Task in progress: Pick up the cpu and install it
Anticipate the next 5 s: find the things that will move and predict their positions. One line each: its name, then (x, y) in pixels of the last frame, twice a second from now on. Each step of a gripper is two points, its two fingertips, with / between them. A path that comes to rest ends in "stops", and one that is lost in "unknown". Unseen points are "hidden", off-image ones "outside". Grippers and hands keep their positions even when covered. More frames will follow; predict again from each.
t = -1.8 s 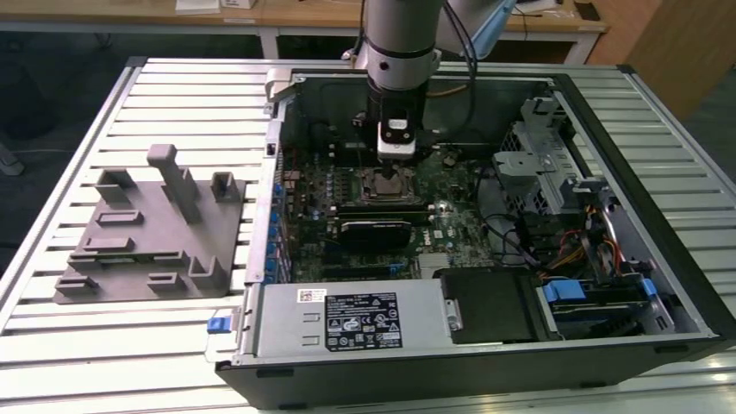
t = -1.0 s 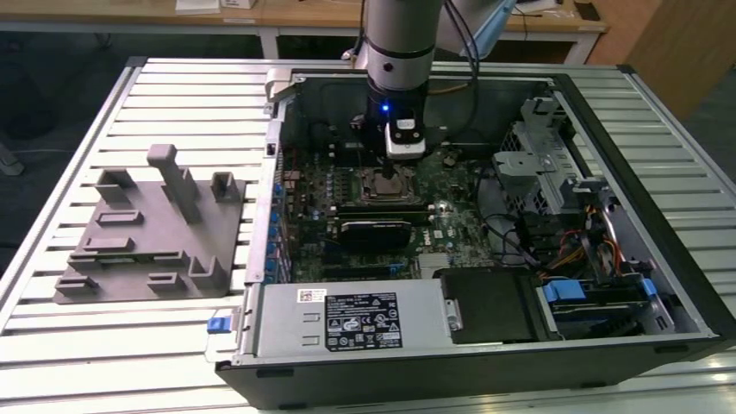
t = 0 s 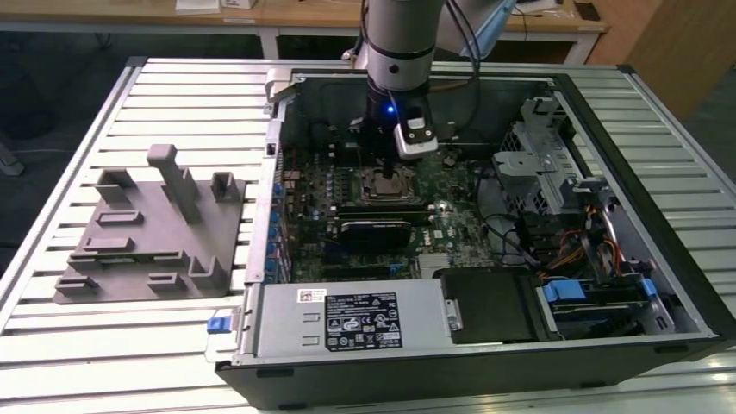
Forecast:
gripper: (389, 183)/(388, 183) (388, 183)/(388, 183) (388, 183)/(388, 183) (388, 184)/(388, 184) (388, 187)/(388, 187) (388, 190)/(387, 190) (384, 190)/(384, 190) (380, 191)/(379, 191) (375, 192)/(375, 192) stops

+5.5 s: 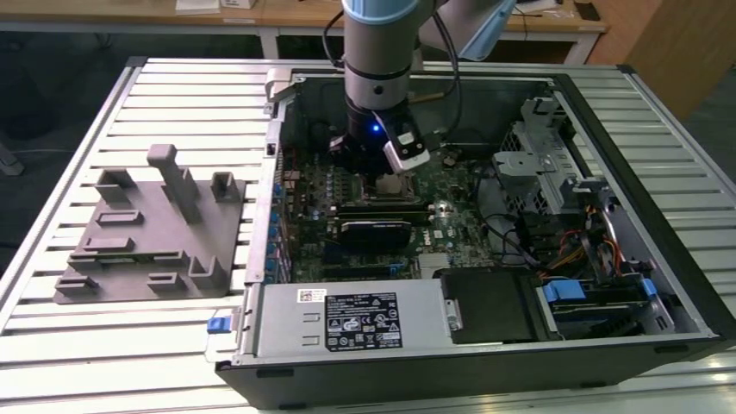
gripper: (372, 196)/(371, 196) (372, 196)/(371, 196) (372, 195)/(371, 195) (372, 195)/(371, 195) (372, 193)/(371, 193) (372, 190)/(372, 190) (372, 187)/(372, 187) (372, 186)/(372, 186) (375, 186)/(374, 186) (384, 185)/(384, 185) (390, 185)/(389, 185)

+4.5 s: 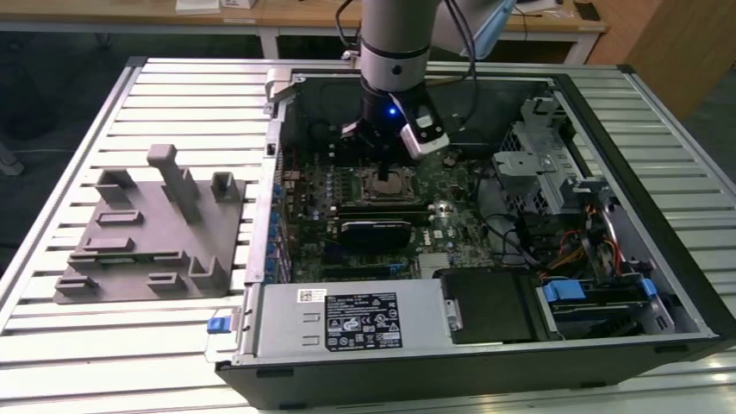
gripper: (384, 185)/(384, 185) (390, 185)/(389, 185) (390, 185)/(390, 185) (390, 182)/(390, 182) (390, 181)/(390, 181) (390, 181)/(390, 181) (390, 181)/(390, 181) (390, 181)/(389, 181) (385, 181)/(384, 181) (378, 182)/(377, 182) (368, 182)/(368, 182)

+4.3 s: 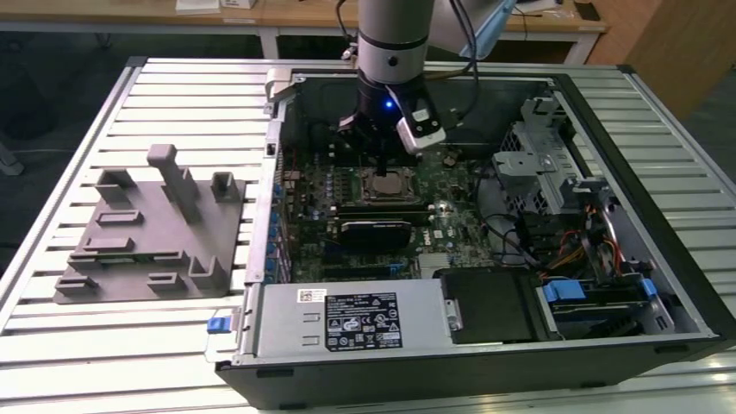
gripper: (381, 181)/(380, 181) (373, 182)/(372, 182) (362, 182)/(362, 182) (355, 181)/(355, 181) (353, 174)/(353, 174) (353, 169)/(352, 169) (352, 164)/(352, 164) (352, 161)/(351, 161) (351, 156)/(351, 156) stops

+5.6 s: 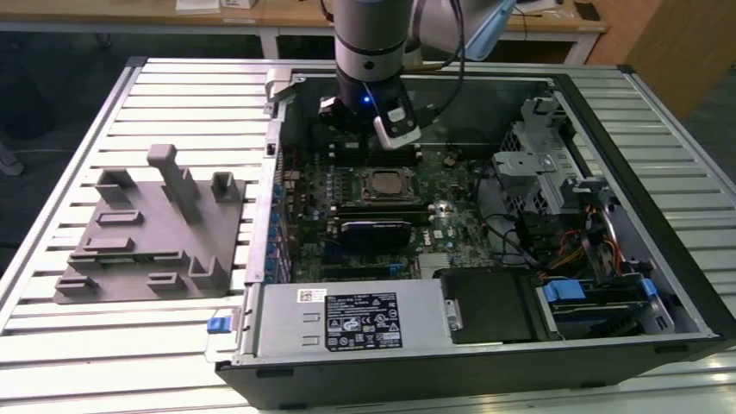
thin metal CPU socket lever: (369, 151) (380, 158) stops
gripper: (365, 154)/(365, 154) (366, 155)/(366, 155) (368, 155)/(368, 155) (372, 156)/(371, 156) (373, 158)/(373, 158) (375, 161)/(375, 161) (378, 164)/(377, 164) (381, 165)/(381, 165) stops

